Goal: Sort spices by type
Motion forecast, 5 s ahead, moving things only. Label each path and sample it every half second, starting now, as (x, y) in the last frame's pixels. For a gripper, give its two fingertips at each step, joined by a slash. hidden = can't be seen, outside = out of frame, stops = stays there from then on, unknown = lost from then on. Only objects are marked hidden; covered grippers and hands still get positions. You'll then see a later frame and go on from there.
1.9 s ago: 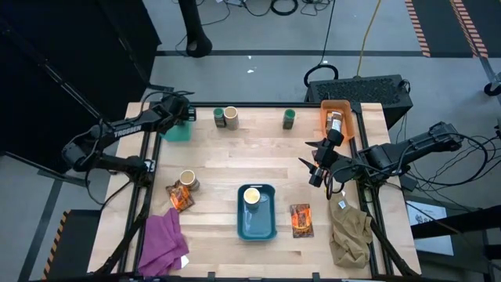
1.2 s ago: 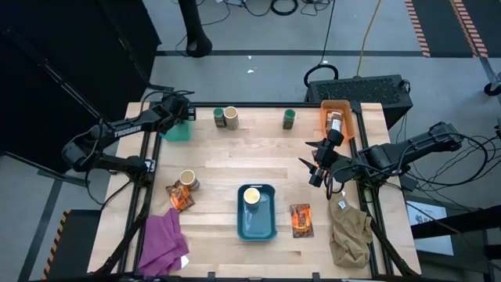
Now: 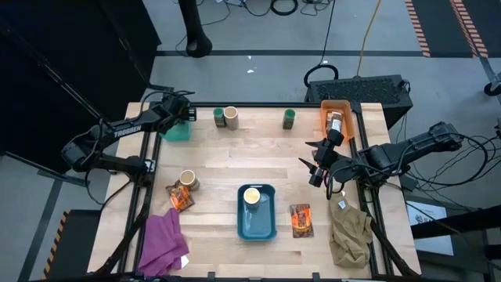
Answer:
robot's left gripper: (174, 110)/(184, 110) (174, 110)/(184, 110) (173, 109)/(186, 110) (170, 103)/(185, 106) (208, 113)/(218, 122) (227, 146)/(228, 164) (226, 152)/(228, 170) (227, 166)/(228, 183) (222, 167)/(226, 183) (177, 189)/(182, 205) (181, 195)/(187, 211)
robot's right gripper: (300, 157)/(306, 144) (300, 157)/(306, 144) (300, 157)/(306, 144) (300, 157)/(306, 144) (300, 157)/(306, 143) (297, 156)/(304, 144) (290, 159)/(297, 147) (290, 162)/(296, 150) (293, 160)/(300, 149) (295, 164)/(301, 153) (295, 164)/(301, 153)

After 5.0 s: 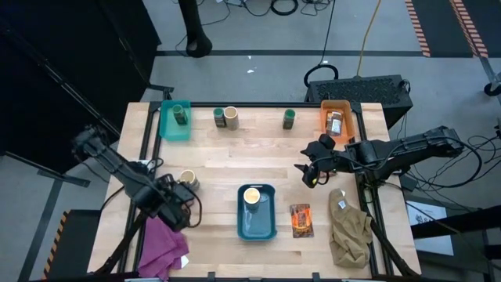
orange and brown spice packet: (180, 196) (179, 196) (179, 195) (179, 195) (179, 196) (190, 205) (223, 198) (246, 190) (250, 189) stops
robot's left gripper: (181, 195)/(187, 211) (178, 198)/(183, 213) (178, 198)/(185, 212) (181, 200)/(184, 209) (178, 208)/(178, 209) (186, 220)/(186, 221) (221, 204)/(220, 205) (242, 195)/(241, 197) (243, 200)/(242, 201) (248, 197)/(246, 198) (250, 194)/(248, 196)
robot's right gripper: (295, 164)/(301, 153) (295, 164)/(300, 152) (295, 164)/(300, 152) (295, 164)/(300, 152) (295, 164)/(300, 152) (294, 164)/(299, 151) (285, 165)/(287, 150) (268, 170)/(270, 156) (270, 188)/(268, 172) (263, 191)/(261, 175) (261, 183)/(261, 183)

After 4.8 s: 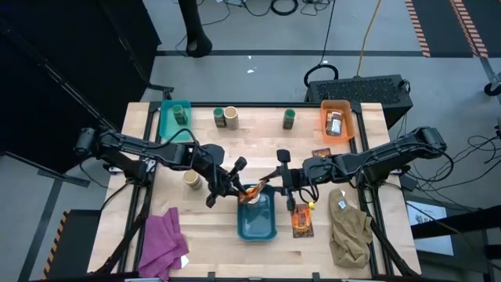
orange and brown spice packet: (252, 192) (255, 183) (272, 148) (307, 107) hidden hidden hidden hidden hidden hidden hidden
robot's left gripper: (248, 196)/(247, 198) (253, 187)/(248, 195) (242, 151)/(241, 162) (227, 124)/(232, 134) stops
robot's right gripper: (261, 186)/(260, 180) (261, 182)/(261, 182) (279, 155)/(279, 155) (318, 107)/(318, 107) (341, 111)/(341, 111) (343, 112)/(343, 112) (339, 113)/(339, 113) (337, 110)/(337, 110) (335, 112)/(336, 112) stops

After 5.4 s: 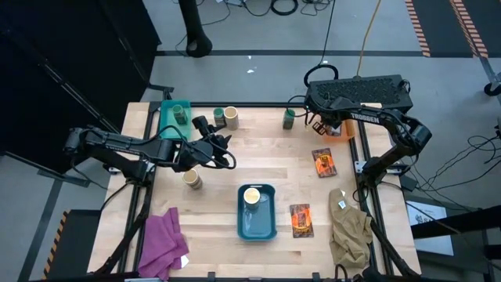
robot's left gripper: (226, 125)/(231, 135) (226, 125)/(231, 135) (226, 125)/(231, 135) (226, 125)/(231, 135) (226, 125)/(230, 135) (226, 125)/(230, 135) (226, 126)/(231, 136) (227, 134)/(232, 145) (229, 142)/(233, 153) (232, 148)/(236, 159) (232, 147)/(236, 158)
robot's right gripper: (334, 114)/(335, 113) (333, 115)/(335, 112) (333, 117)/(337, 113) (337, 121)/(341, 116) (337, 124)/(341, 119) (336, 124)/(342, 118) (326, 122)/(334, 117) (292, 139)/(298, 132) (280, 163)/(284, 154) (280, 174)/(281, 163) (279, 151)/(284, 141)

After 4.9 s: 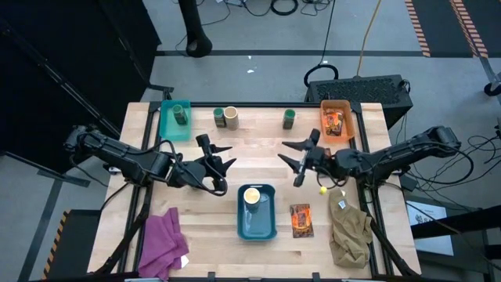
green-lidded spice jar: (289, 119) (289, 119) (289, 119) (289, 119) (289, 119) (289, 119) (289, 119) (290, 118) (285, 116) (272, 133) (262, 157)
robot's left gripper: (232, 147)/(236, 158) (233, 147)/(236, 158) (232, 147)/(236, 158) (232, 147)/(236, 158) (232, 147)/(236, 158) (232, 147)/(236, 158) (232, 147)/(236, 158) (232, 147)/(236, 158) (232, 147)/(236, 158) (236, 154)/(238, 166) (239, 161)/(241, 173)
robot's right gripper: (279, 153)/(283, 144) (291, 124)/(299, 118) (294, 110)/(303, 106) (290, 112)/(301, 108) (284, 116)/(297, 111) (283, 117)/(295, 112) (284, 115)/(292, 112) (285, 114)/(293, 111) (280, 111)/(287, 107) (263, 133)/(268, 125) (260, 162)/(260, 152)

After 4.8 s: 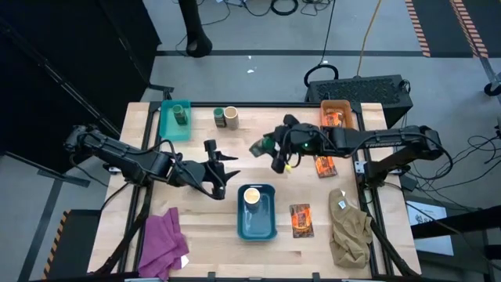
green-lidded spice jar: (262, 146) (261, 172) (261, 173) (261, 173) (261, 173) (261, 173) (262, 173) (262, 171) (262, 170) (261, 168) (252, 162)
robot's left gripper: (238, 158)/(240, 170) (243, 168)/(243, 180) (249, 162)/(250, 173) (253, 168)/(252, 180) (253, 165)/(253, 182) (261, 164)/(262, 181) (262, 169)/(262, 181) (264, 169)/(264, 181) (264, 165)/(264, 177) (263, 160)/(263, 173) (247, 154)/(247, 167)
robot's right gripper: (260, 147)/(264, 137) (261, 177)/(259, 165) (262, 178)/(259, 167) (262, 179)/(259, 167) (262, 179)/(260, 168) (262, 179)/(260, 168) (262, 179)/(259, 168) (261, 181)/(258, 163) (280, 165)/(280, 146) (284, 169)/(288, 152) (279, 170)/(283, 153)

